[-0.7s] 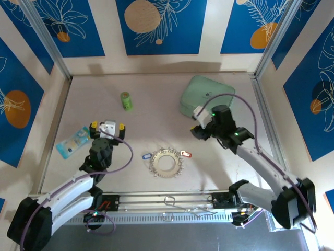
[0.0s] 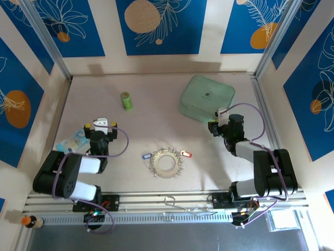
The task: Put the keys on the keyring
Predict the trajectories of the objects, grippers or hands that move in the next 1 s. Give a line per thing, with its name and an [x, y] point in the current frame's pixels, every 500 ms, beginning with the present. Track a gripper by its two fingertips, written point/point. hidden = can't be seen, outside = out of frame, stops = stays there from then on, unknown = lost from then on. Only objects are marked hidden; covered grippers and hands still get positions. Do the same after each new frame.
robot's left gripper: [91, 125]/[110, 123] [97, 120]/[115, 120] [98, 120]/[116, 120]

